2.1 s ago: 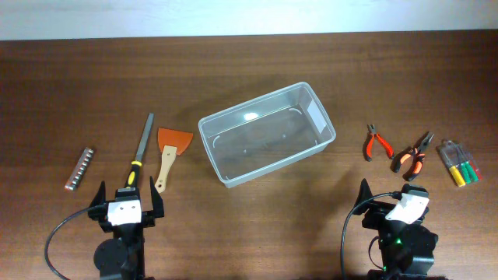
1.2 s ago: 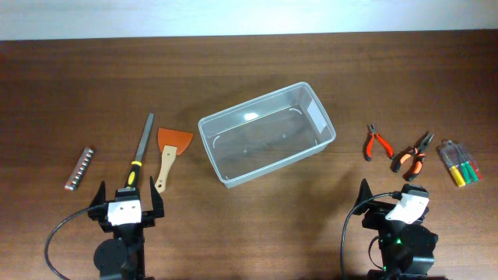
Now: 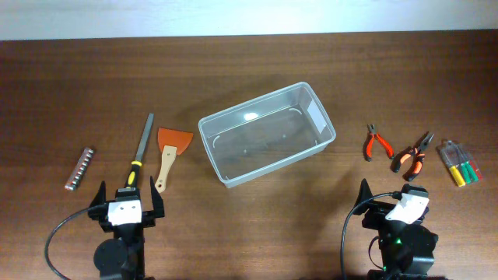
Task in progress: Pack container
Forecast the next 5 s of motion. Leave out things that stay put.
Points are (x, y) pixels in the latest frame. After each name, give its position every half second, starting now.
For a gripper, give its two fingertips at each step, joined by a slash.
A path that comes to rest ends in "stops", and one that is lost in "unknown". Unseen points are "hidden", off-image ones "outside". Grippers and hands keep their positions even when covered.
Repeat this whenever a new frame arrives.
clear plastic container: (267, 134) (267, 134) (267, 134) (267, 134) (267, 134) (267, 134) (267, 134) (267, 132) (267, 128) (273, 124) (273, 124)
robot's left gripper: (105, 182)/(150, 178) (115, 176)/(160, 177) (105, 148)/(153, 150) (116, 98)/(159, 102) (169, 122)/(170, 122) (228, 159)/(228, 159) (248, 185)/(248, 185) (251, 191)/(251, 191) (244, 176)/(244, 176) (225, 162)/(225, 162) (207, 155)/(220, 163)
robot's right gripper: (365, 181)/(404, 189) (366, 175)/(405, 181) (361, 163)/(404, 160) (356, 119)/(397, 120) (335, 111)/(362, 116) (314, 125)/(325, 125) (315, 132)/(315, 132) (315, 134)/(315, 134) (316, 140)/(316, 140) (319, 149)/(319, 149) (332, 110)/(333, 110)

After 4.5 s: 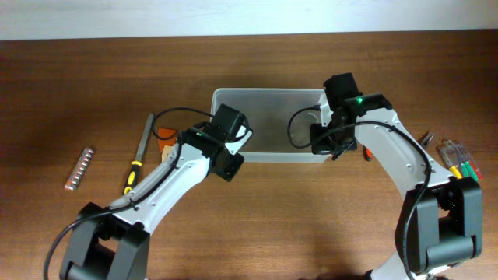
orange scraper with wooden handle: (171, 154) (171, 154) (171, 154) (171, 154) (171, 154) (172, 154) (175, 154) (176, 151) (174, 139) (227, 105) (257, 106)
robot's left gripper: (225, 162)/(225, 162) (207, 155)/(220, 163) (136, 133)/(176, 139) (149, 148)/(184, 155) (154, 148)/(187, 155) (156, 154)/(188, 161) (164, 155)/(181, 158) (168, 152)/(179, 154) (166, 139)/(177, 141) (209, 84)/(217, 94) (255, 96)/(255, 108)
robot's right gripper: (319, 149)/(319, 149) (332, 110)/(333, 110) (422, 87)/(459, 104) (451, 93)/(493, 120) stops

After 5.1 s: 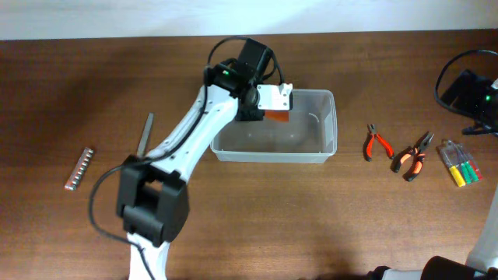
orange scraper with wooden handle: (261, 108) (261, 117) (261, 123) stops
file with black and yellow handle: (138, 157) (138, 157) (138, 157) (138, 157) (138, 157) (138, 157) (138, 157) (138, 157) (138, 153) (156, 127) (234, 85)
robot's left gripper: (257, 98)/(257, 109) (259, 102)/(259, 116) (239, 95)/(245, 111) (139, 108)/(164, 117) (125, 152)/(149, 156) (126, 171)/(149, 173) (126, 170)/(146, 172) (132, 168)/(141, 169) (133, 168)/(140, 169) (138, 121)/(146, 124) (239, 85)/(242, 94)

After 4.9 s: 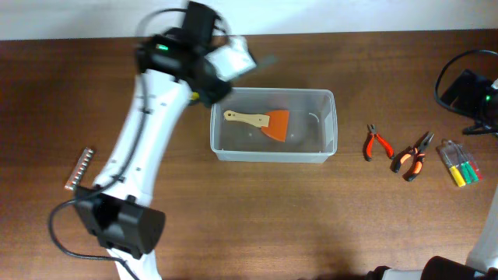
file with black and yellow handle: (230, 80) (250, 105) (266, 126) stops
robot's left gripper: (220, 81)/(225, 89) (261, 103)/(262, 111) (259, 124)/(260, 132) (233, 87)/(246, 119) (123, 106)/(155, 119) (68, 149)/(100, 149) (66, 159)/(96, 165) (67, 175)/(94, 179) (68, 175)/(93, 179) (72, 173)/(90, 176) (83, 170)/(87, 170)

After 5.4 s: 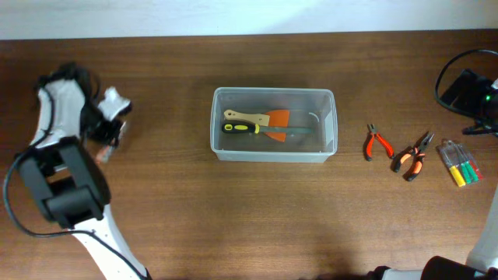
rail of metal sockets: (112, 142) hidden hidden (289, 141) (287, 144) stops
robot's left gripper: (114, 137)/(118, 139) (189, 53)/(192, 58) (281, 99)/(281, 104) (290, 132)/(290, 142) (285, 109)/(288, 143) (146, 28)/(190, 52) (46, 73)/(94, 70) (43, 76)/(90, 72) stops
robot's right gripper: (451, 93)/(493, 120) (451, 94)/(493, 120) (451, 93)/(493, 120) (451, 94)/(493, 120) (451, 93)/(494, 119) (431, 96)/(470, 121) (365, 127)/(395, 135) (364, 129)/(393, 130) (365, 126)/(391, 126) (361, 137)/(385, 139) (362, 138)/(382, 140)

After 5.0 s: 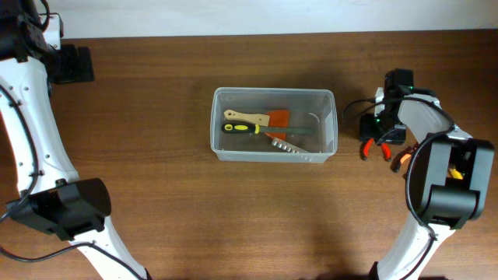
small red-handled pliers: (376, 144) (374, 145) (371, 150) (368, 155) (367, 157) stops
robot's right gripper: (362, 138)/(383, 140) (365, 139)/(380, 140) (363, 141)/(380, 146) (361, 150)/(378, 156) (357, 147)/(381, 157) (365, 146)/(383, 153) (365, 150)/(375, 156) (363, 143)/(376, 151) (364, 150)/(373, 155) (366, 151)/(371, 154) (367, 152)/(369, 153)

